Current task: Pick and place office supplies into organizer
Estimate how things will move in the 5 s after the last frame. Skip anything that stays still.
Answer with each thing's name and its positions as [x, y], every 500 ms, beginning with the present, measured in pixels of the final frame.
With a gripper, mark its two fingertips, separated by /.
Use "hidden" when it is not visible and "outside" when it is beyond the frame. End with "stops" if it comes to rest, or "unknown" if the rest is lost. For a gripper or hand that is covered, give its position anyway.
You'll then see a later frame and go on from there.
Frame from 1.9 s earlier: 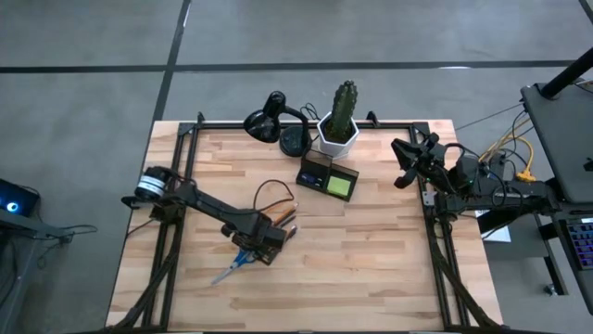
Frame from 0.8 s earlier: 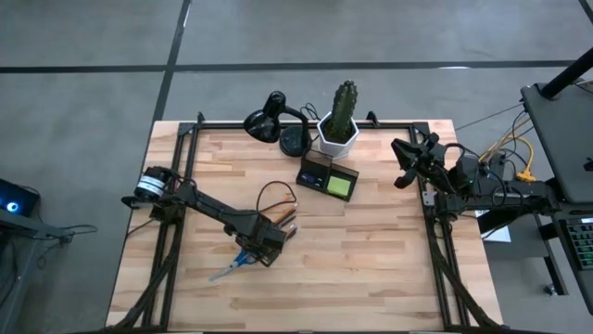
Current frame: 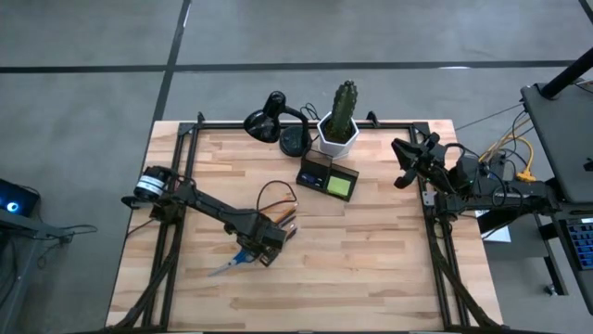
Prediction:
blue-handled scissors: [238, 259] [237, 257] [239, 256] [248, 255] [258, 252] [272, 245] [284, 233] [292, 218] [299, 203] [303, 188] [305, 173]
robot's left gripper: [255, 249]/[257, 252] [254, 249]/[256, 252] [255, 249]/[258, 252] [263, 248]/[265, 251] [274, 240]/[275, 243] [283, 233]/[285, 236] [297, 225]/[299, 228] [306, 210]/[308, 213] [311, 194]/[312, 197] [310, 173]/[313, 176] [307, 155]/[310, 158]

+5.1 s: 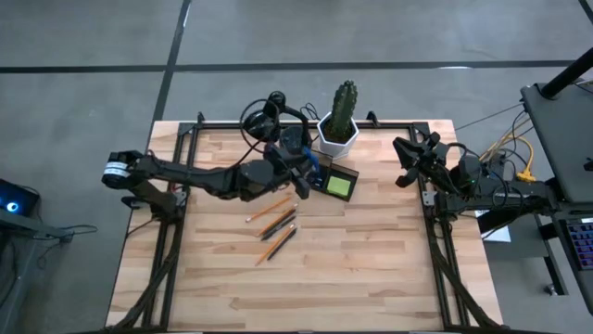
blue-handled scissors: [305, 170] [303, 158] [301, 147] [305, 144] [309, 148] [310, 150] [316, 155] [317, 152] [315, 154] stops
robot's left gripper: [306, 152]/[309, 155] [303, 136]/[306, 139] [298, 123]/[301, 125] [304, 122]/[307, 124] [309, 129]/[312, 130] [312, 134]/[316, 135] [321, 137]/[324, 140] [324, 137]/[326, 139] [322, 138]/[324, 141] [316, 134]/[319, 136] [312, 131]/[315, 133]

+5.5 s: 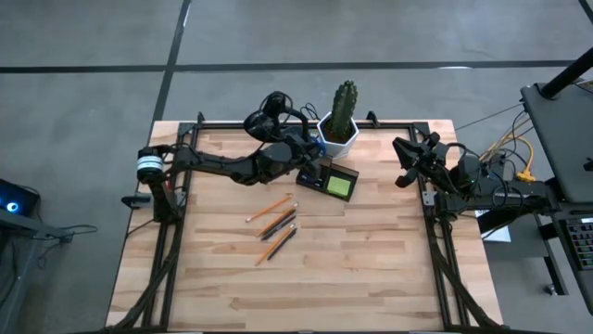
blue-handled scissors: [310, 152] [308, 154] [308, 156] [311, 158] [319, 162] [324, 164] stops
robot's left gripper: [315, 141]/[318, 143] [314, 144]/[317, 146] [312, 147]/[315, 149] [311, 147]/[315, 150] [311, 146]/[315, 151] [313, 148]/[318, 152] [321, 162]/[324, 167] [311, 182]/[313, 187] [289, 198]/[292, 204] [274, 204]/[277, 209] [272, 205]/[276, 211]

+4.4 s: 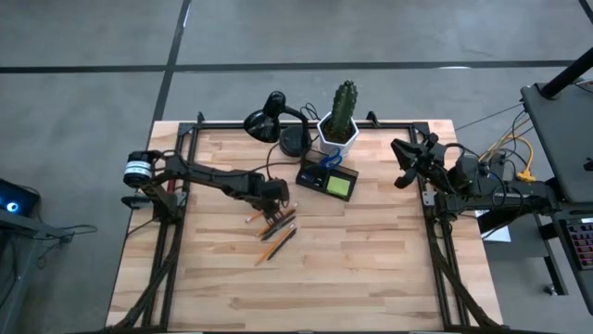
robot's left gripper: [275, 203]/[278, 208] [272, 205]/[276, 211] [272, 206]/[276, 211] [274, 207]/[274, 207] [275, 207]/[275, 207] [278, 205]/[278, 205] [280, 204]/[280, 204] [270, 209]/[272, 213] [264, 212]/[269, 220] [263, 211]/[267, 218] [263, 212]/[263, 213]

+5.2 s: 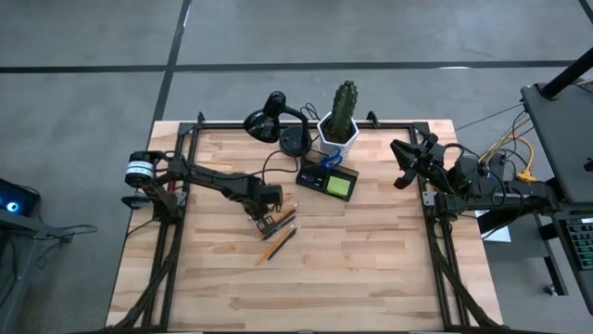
orange pencil: [271, 207] [275, 203] [289, 197] [302, 190] [312, 166] [314, 143] [315, 139] [314, 141] [316, 143] stops
robot's left gripper: [263, 212]/[263, 213] [269, 210]/[270, 210] [276, 209]/[277, 209] [293, 196]/[294, 197] [305, 172]/[305, 173] [307, 147]/[307, 147] [313, 143]/[313, 143] stops

